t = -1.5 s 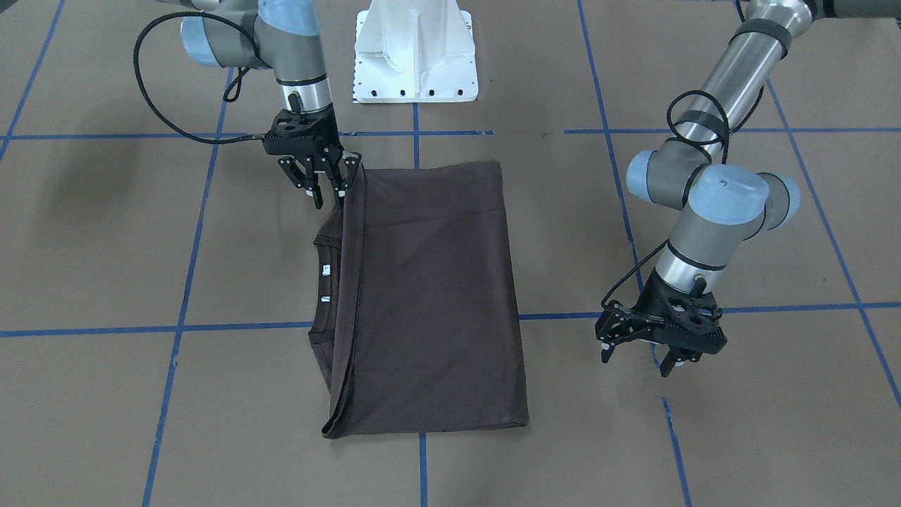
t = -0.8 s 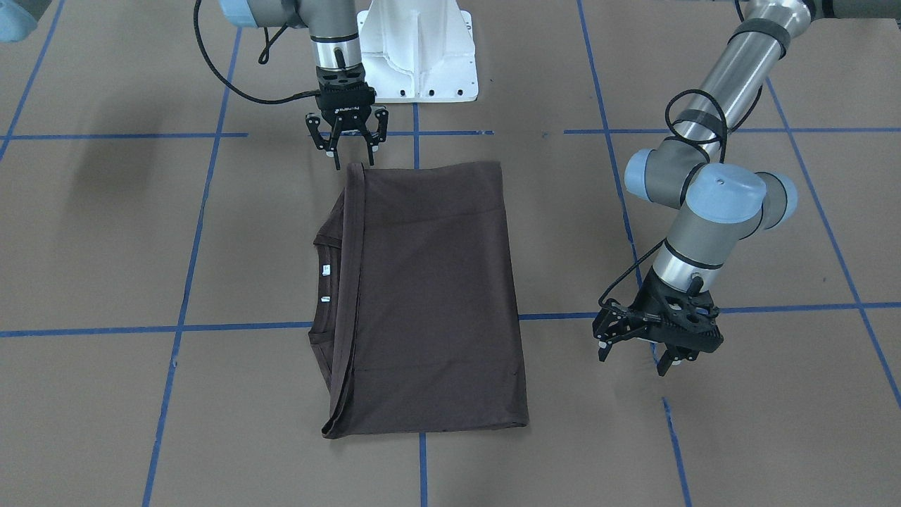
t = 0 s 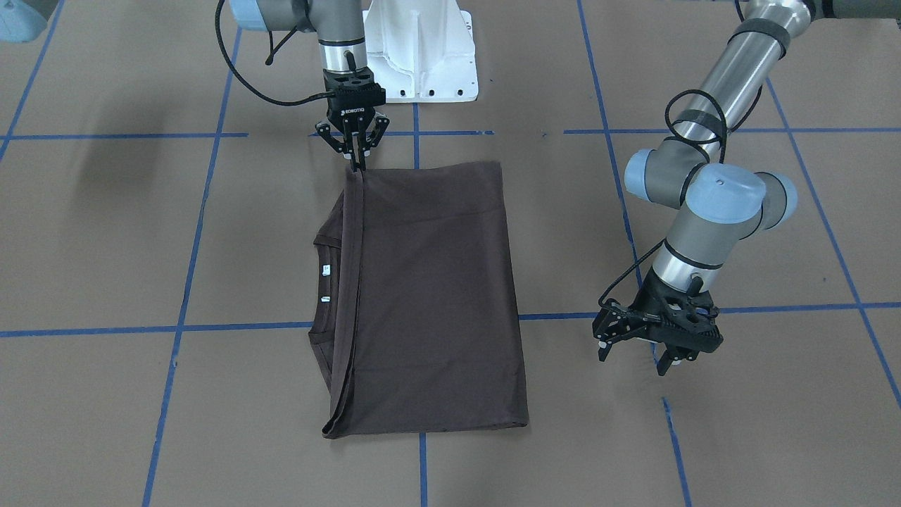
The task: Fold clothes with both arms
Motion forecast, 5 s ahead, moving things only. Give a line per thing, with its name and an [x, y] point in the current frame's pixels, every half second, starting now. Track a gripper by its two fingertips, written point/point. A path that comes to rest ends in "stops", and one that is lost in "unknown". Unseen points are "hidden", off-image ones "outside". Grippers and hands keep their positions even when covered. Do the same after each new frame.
robot's left gripper: [657, 372]/[603, 358] [657, 372]/[603, 358] [657, 372]/[603, 358] [656, 372]/[602, 358] [656, 372]/[602, 358] [654, 372]/[600, 357] [626, 324]/[574, 306] [564, 225]/[520, 208] [527, 188]/[496, 183] [510, 173]/[488, 172] [501, 168]/[483, 168]
robot's right gripper: [363, 170]/[356, 171] [366, 168]/[358, 169] [361, 170]/[361, 170] [345, 175]/[345, 175] [330, 169]/[329, 169] [339, 159]/[327, 160] [362, 133]/[316, 142] [355, 148]/[307, 156] [351, 161]/[305, 166] stops

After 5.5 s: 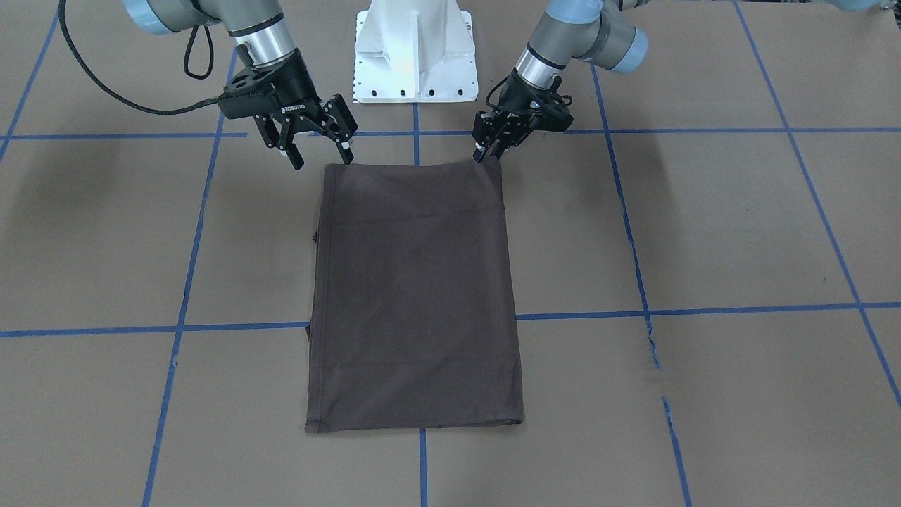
robot's left gripper: [491, 162]/[476, 162] [490, 163]/[476, 162] [489, 166]/[480, 166] [483, 165]/[482, 165] [479, 163]/[478, 163] [477, 162]/[476, 162] [477, 162]/[476, 162] [475, 161]/[474, 161] [474, 160]/[473, 160] [473, 160]/[472, 160] [467, 156]/[467, 156]
robot's right gripper: [349, 163]/[304, 169] [349, 164]/[303, 169] [348, 165]/[303, 170] [349, 168]/[307, 170] [343, 167]/[313, 157] [364, 164]/[334, 152] [369, 173]/[342, 163] [372, 176]/[344, 165] [370, 179]/[343, 168] [361, 179]/[352, 175] [361, 178]/[359, 177]

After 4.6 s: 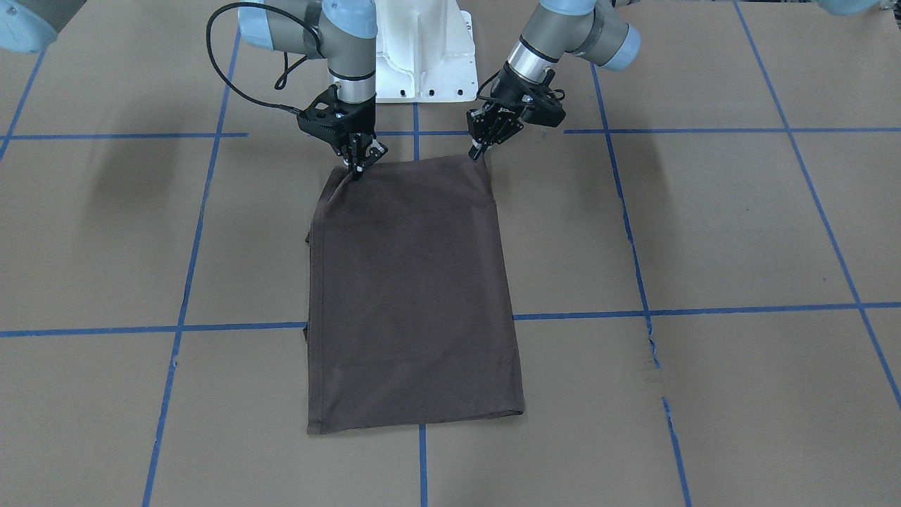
dark brown T-shirt: [411, 292] [409, 271] [407, 243] [402, 201] [399, 200] [398, 218] [398, 230] stops
robot's left gripper: [473, 160]/[472, 160] [464, 150]/[463, 150] [461, 95]/[460, 95] [466, 61]/[464, 61] [466, 113]/[465, 113] [471, 176]/[470, 176] [472, 242]/[471, 242] [474, 271]/[473, 271] [494, 272]/[473, 271] [534, 267]/[484, 259] [535, 267]/[486, 259]
robot's right gripper: [359, 179]/[355, 177] [364, 169]/[362, 168] [359, 101]/[357, 100] [350, 66]/[348, 65] [349, 114]/[347, 113] [346, 180]/[344, 178] [351, 224]/[348, 223] [359, 244]/[356, 243] [366, 250]/[341, 241] [395, 230]/[348, 221] [385, 243]/[337, 235]

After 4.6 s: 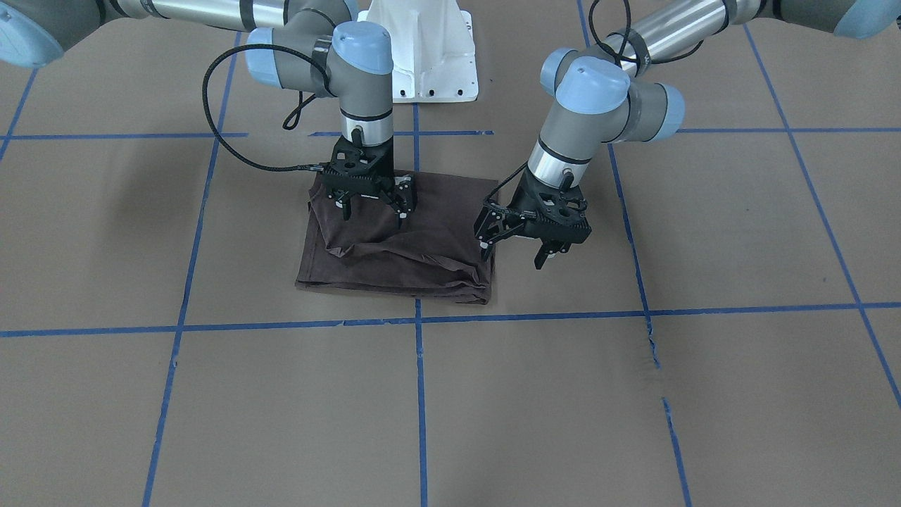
dark brown T-shirt: [400, 235] [400, 234] [400, 233] [400, 232] [400, 232] [400, 232] [400, 232] [400, 232] [400, 232] [400, 232] [420, 246]
robot's left gripper: [534, 267]/[485, 259] [535, 267]/[486, 259] [534, 266]/[485, 259] [508, 260]/[460, 255] [491, 258]/[445, 253] [515, 284]/[468, 282] [553, 316]/[503, 315] [514, 310]/[480, 312] [494, 294]/[462, 296] [483, 292]/[471, 293] [503, 303]/[501, 303]
robot's right gripper: [397, 227]/[350, 219] [372, 258]/[324, 250] [306, 319]/[255, 306] [311, 313]/[255, 302] [309, 304]/[252, 294] stops

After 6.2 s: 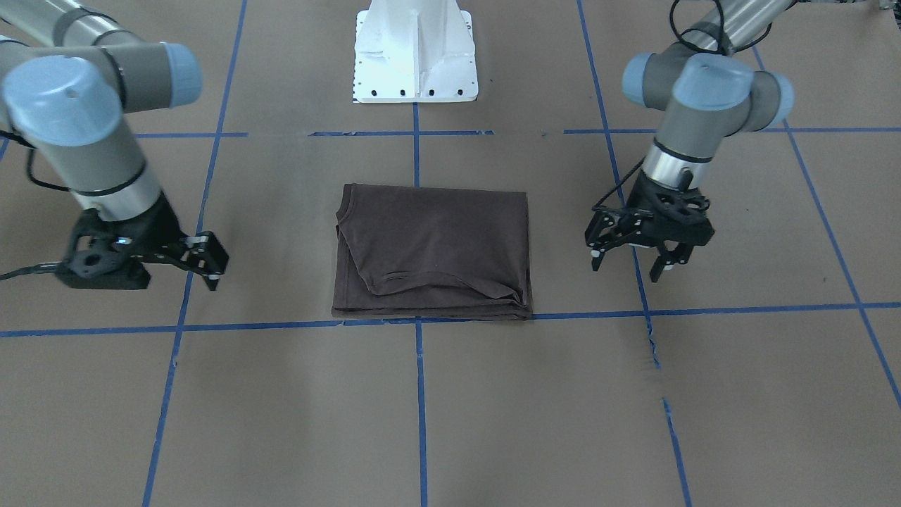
robot's left gripper: [648, 280]/[595, 270] [814, 246]/[754, 228] outside/[868, 202] outside/[890, 168] outside/[888, 157] outside/[893, 152] outside outside stops
robot's right gripper: [216, 287]/[153, 286] outside outside outside outside stops

